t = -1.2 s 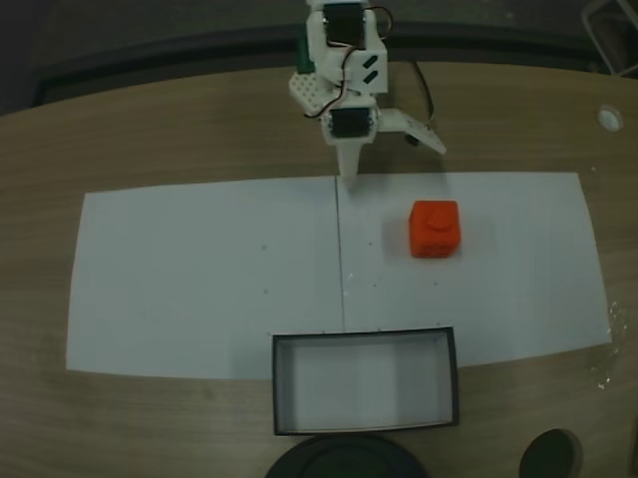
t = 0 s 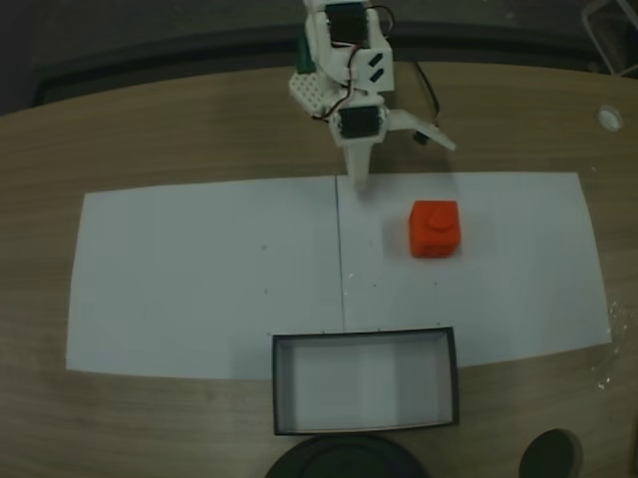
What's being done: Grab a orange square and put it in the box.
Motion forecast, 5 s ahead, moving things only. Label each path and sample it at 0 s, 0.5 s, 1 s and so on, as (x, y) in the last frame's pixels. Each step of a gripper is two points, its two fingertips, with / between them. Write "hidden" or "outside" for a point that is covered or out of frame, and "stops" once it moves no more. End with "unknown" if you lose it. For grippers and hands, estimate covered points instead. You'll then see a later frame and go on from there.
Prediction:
orange block: (435, 229) (435, 229) (435, 229) (435, 233) (436, 243) (433, 239) (416, 286) (399, 333) (386, 366) (381, 376) (375, 387)
gripper: (364, 205)/(364, 204) (407, 197)/(395, 189) (455, 180)/(427, 165) (434, 225)/(412, 190) (436, 243)/(416, 208) (449, 247)/(438, 230) (452, 244)/(440, 230) (435, 340)/(426, 322) (409, 387)/(401, 357) (442, 320)/(437, 309) (445, 122)/(445, 122)

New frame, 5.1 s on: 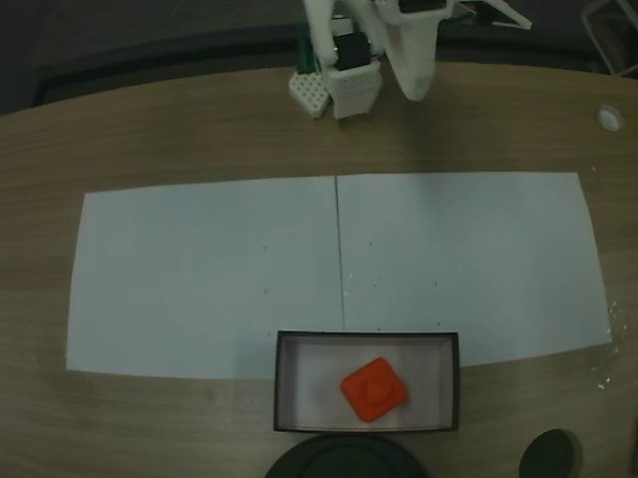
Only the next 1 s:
gripper: (434, 104)/(434, 104) (410, 92)/(410, 92) (365, 151)/(365, 151)

